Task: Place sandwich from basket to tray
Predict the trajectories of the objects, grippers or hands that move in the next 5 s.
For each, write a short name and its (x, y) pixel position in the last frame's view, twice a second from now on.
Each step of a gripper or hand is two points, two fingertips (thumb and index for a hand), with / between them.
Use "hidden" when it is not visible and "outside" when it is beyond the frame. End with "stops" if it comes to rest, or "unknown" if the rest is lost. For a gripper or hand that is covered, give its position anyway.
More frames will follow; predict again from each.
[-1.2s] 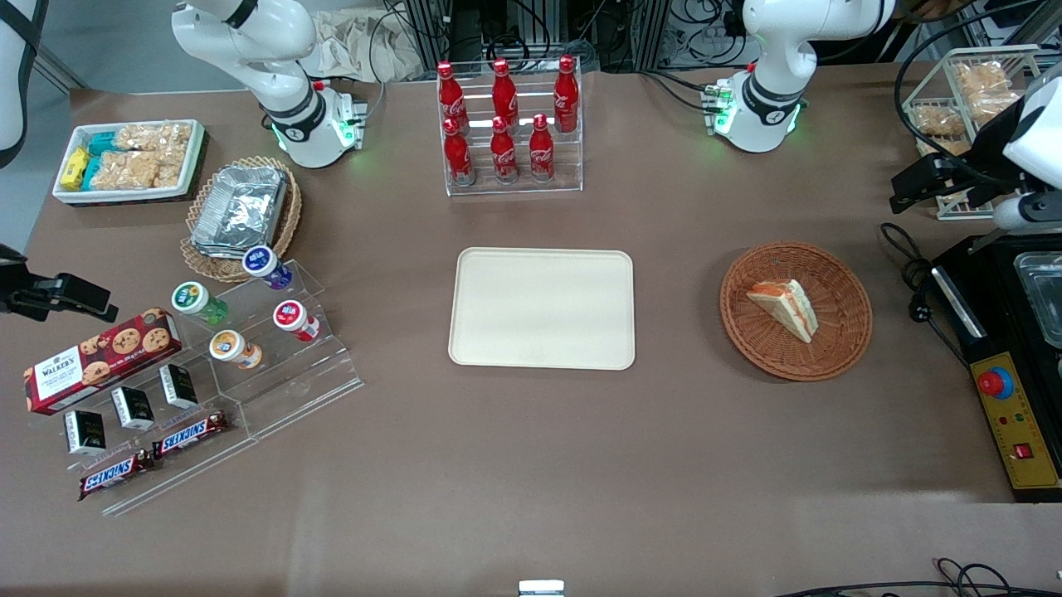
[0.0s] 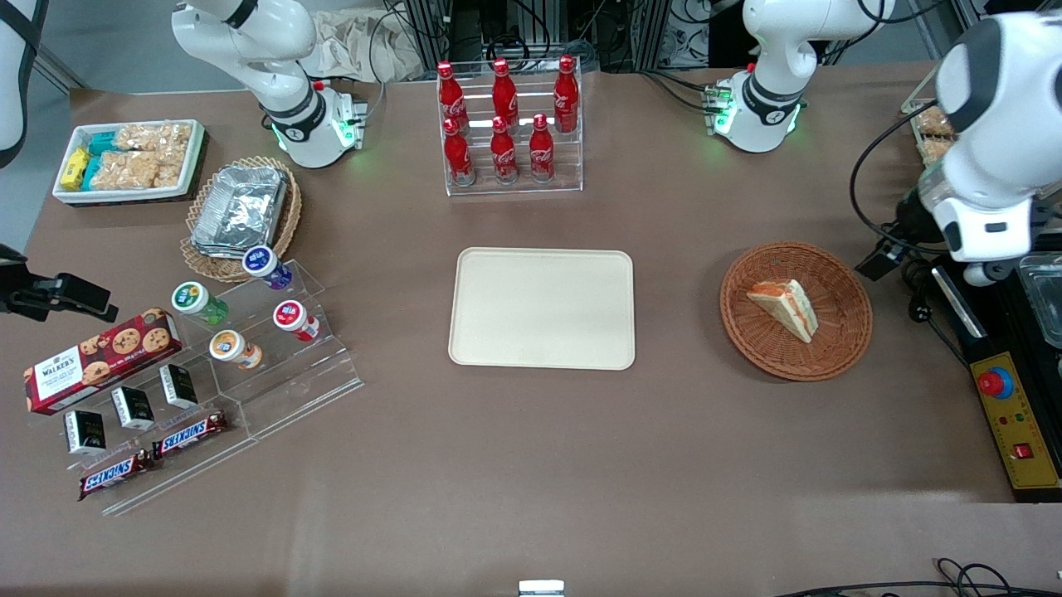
hand on the left: outside outside (571, 2)/(566, 8) (571, 9)/(566, 17) (571, 16)/(567, 26) (585, 25)/(582, 37) (610, 35)/(608, 48) (585, 28)/(585, 40) (589, 3)/(589, 12) outside outside
hand on the right: outside outside outside outside outside (568, 12)/(567, 27) (597, 20)/(596, 36) (578, 15)/(575, 30) (599, 2)/(594, 8) outside outside
gripper: (863, 274)/(895, 232) (828, 288)/(848, 248) (795, 298)/(813, 263) (785, 307)/(801, 274) (785, 308)/(800, 275) (803, 290)/(821, 253) (847, 246)/(874, 201) (835, 267)/(862, 224) (801, 309)/(820, 269) (784, 306)/(801, 269) (779, 308)/(795, 273)

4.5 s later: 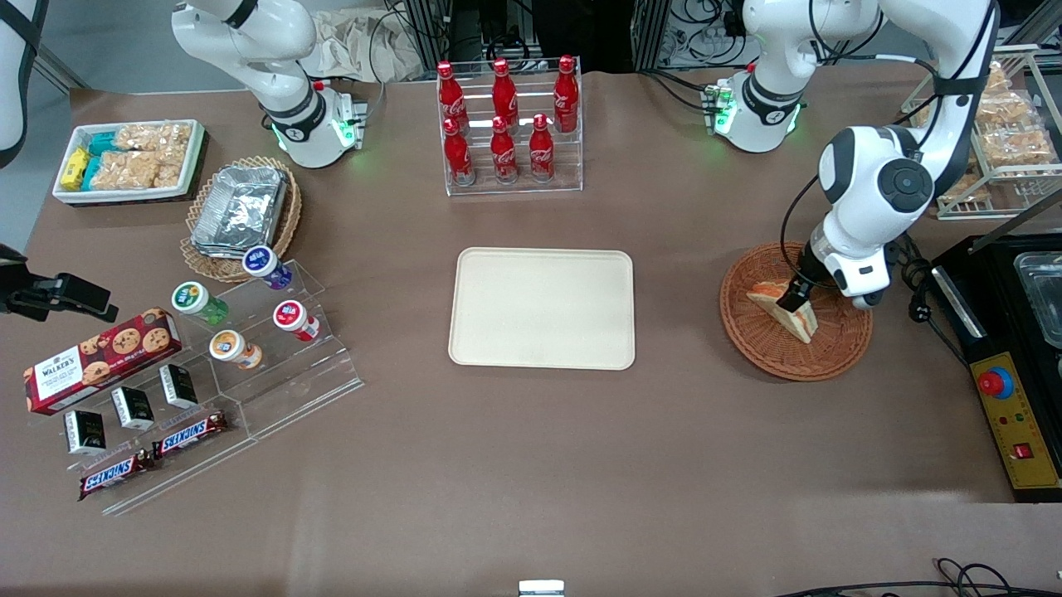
triangular sandwich: (787, 307) (787, 307) (787, 307) (803, 302) (796, 285) (732, 274) (652, 295) (609, 312) stops
gripper: (783, 305)/(800, 269) (779, 309)/(794, 274) (776, 312)/(786, 288) (785, 310)/(792, 295) (806, 270)/(815, 259) (718, 240)/(732, 234) (626, 279)/(639, 276) (596, 291)/(608, 290) (605, 296)/(616, 295) (593, 300)/(627, 296) (589, 309)/(634, 299)

